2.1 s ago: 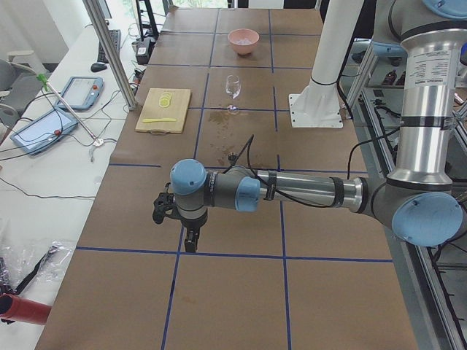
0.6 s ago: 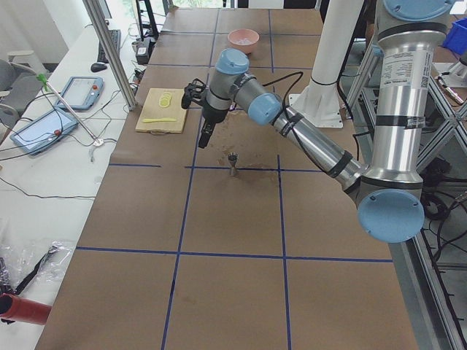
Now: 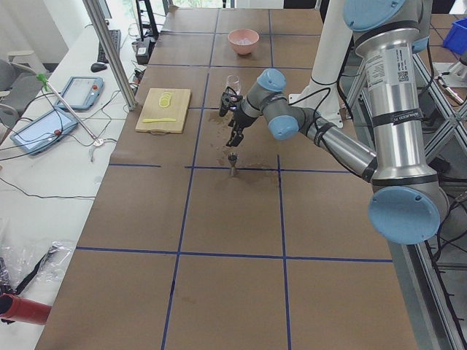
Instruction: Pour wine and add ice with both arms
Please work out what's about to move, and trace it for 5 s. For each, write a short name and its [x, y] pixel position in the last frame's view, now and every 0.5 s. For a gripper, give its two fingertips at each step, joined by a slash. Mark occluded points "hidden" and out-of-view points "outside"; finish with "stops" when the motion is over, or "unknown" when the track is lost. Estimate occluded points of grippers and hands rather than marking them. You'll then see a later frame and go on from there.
robot's left gripper: [228, 146]/[230, 128] [246, 148]/[245, 131] [260, 154]/[257, 139] [260, 159]/[255, 144] [254, 164]/[249, 149] [249, 169]/[245, 154] [244, 171]/[241, 157] [236, 169]/[233, 155] [229, 169]/[225, 156] stops
robot's right gripper: [225, 10]/[225, 5] [225, 11]/[225, 6] [223, 9]/[224, 4] [221, 8]/[224, 4] [224, 11]/[227, 7] [227, 15]/[231, 11] [228, 17]/[232, 13] stops

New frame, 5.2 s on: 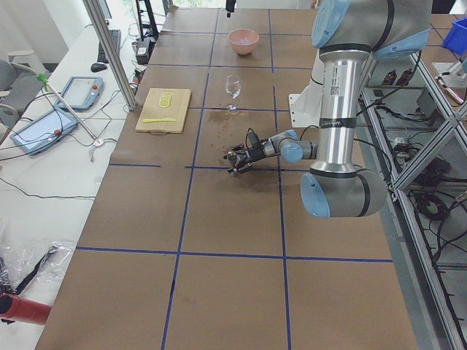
steel jigger: [233, 164] [233, 164] [233, 164] [233, 164] [233, 164] [233, 163] [233, 156] [231, 143] [225, 123] [221, 107] [220, 97]
robot's left gripper: [228, 171]/[224, 159] [228, 173]/[224, 162] [227, 173]/[224, 163] [227, 173]/[224, 165] [227, 172]/[226, 165] [228, 171]/[226, 166] [228, 161]/[227, 158] [226, 148]/[225, 145] [220, 127]/[220, 124] [215, 112]/[215, 109] [212, 97]/[213, 95]

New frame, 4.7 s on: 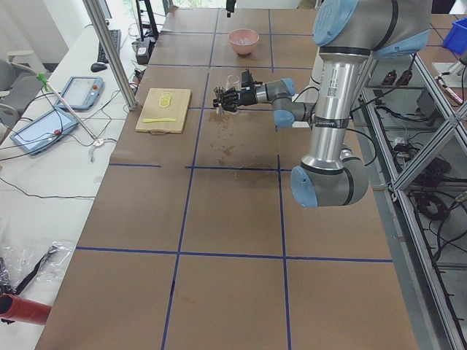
steel jigger: [219, 101] [220, 93] [222, 86] [223, 81] [223, 79] [223, 77] [224, 76] [226, 77] stops
robot's left gripper: [213, 106]/[214, 103] [213, 93]/[214, 91] [215, 88]/[216, 86] [217, 85]/[219, 84] [217, 84]/[218, 83] [216, 78]/[218, 78] [217, 80]/[219, 80] [218, 79]/[220, 80] [221, 80]/[223, 81] [221, 77]/[222, 80] [220, 76]/[222, 79]

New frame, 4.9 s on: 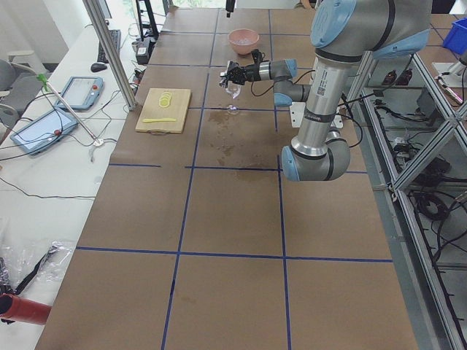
steel jigger: [228, 74] [229, 73] [229, 73] [230, 72] [230, 70] [231, 70] [230, 70] [226, 72] [222, 73] [222, 83] [221, 93]
robot's left gripper: [221, 76]/[222, 79] [221, 74]/[222, 77] [223, 73]/[224, 77] [224, 73]/[225, 76] [224, 68]/[225, 71] [224, 72]/[225, 73] [222, 70]/[223, 70] [218, 67]/[219, 67] [215, 75]/[216, 74] [213, 88]/[215, 86] [214, 101]/[216, 99]
robot's right gripper: [228, 19]/[232, 14] [228, 19]/[232, 14] [228, 19]/[232, 14] [228, 19]/[232, 15] [228, 19]/[232, 14] [228, 19]/[231, 14] [228, 20]/[231, 14] [233, 26]/[235, 20] [238, 33]/[238, 26] [242, 38]/[242, 31] [245, 41]/[246, 33]

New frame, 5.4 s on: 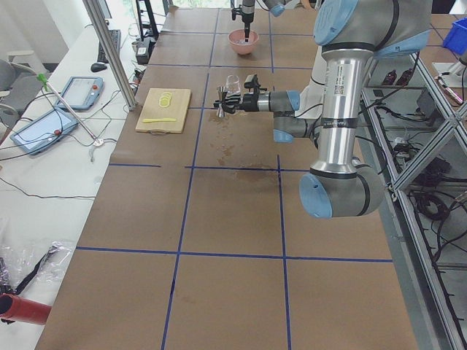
steel jigger: [221, 102] [221, 103] [221, 108] [222, 119] [223, 133] [224, 146] [228, 154] [232, 158] [236, 162] stops
clear ice cube: [246, 42] [246, 42] [245, 40] [244, 36] [242, 33] [240, 29] [238, 28] [235, 27] [233, 27] stops
robot's left gripper: [214, 105]/[216, 103] [214, 107]/[215, 105] [214, 110]/[215, 108] [216, 124]/[217, 121] [216, 141]/[217, 138] [216, 153]/[217, 150] [226, 157]/[227, 153] [229, 164]/[229, 160] stops
robot's right gripper: [246, 43]/[246, 36] [246, 44]/[246, 40] [246, 43]/[246, 41] [244, 37]/[244, 36] [241, 31]/[241, 30] [240, 30]/[239, 29] [237, 29]/[237, 28] [235, 28]/[235, 28] [233, 28]/[233, 27] stops

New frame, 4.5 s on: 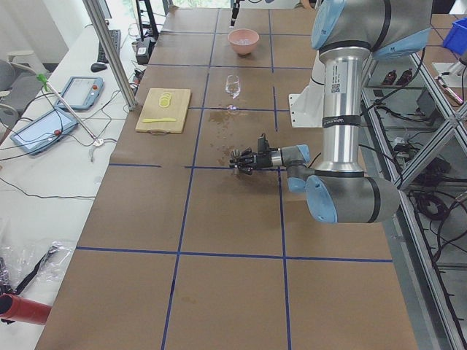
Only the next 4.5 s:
clear ice cube: [232, 27] [230, 28] [230, 29] [230, 29] [230, 29] [229, 30] [228, 37] [228, 48] [229, 57] [231, 66]
robot's left gripper: [230, 166]/[230, 162] [230, 167]/[231, 161] [231, 169]/[232, 160] [235, 175]/[237, 160] [240, 179]/[243, 164] [250, 178]/[253, 163] [259, 175]/[263, 160] [268, 173]/[272, 157] [278, 165]/[282, 150] [285, 157]/[288, 142]
robot's right gripper: [232, 28]/[232, 27] [230, 28]/[230, 27] [230, 29]/[230, 29] [230, 29]/[230, 29] [230, 30]/[229, 29] [229, 30]/[229, 30] [228, 36]/[227, 36] [228, 48]/[227, 48] [229, 59]/[228, 58] [230, 66]/[229, 65]

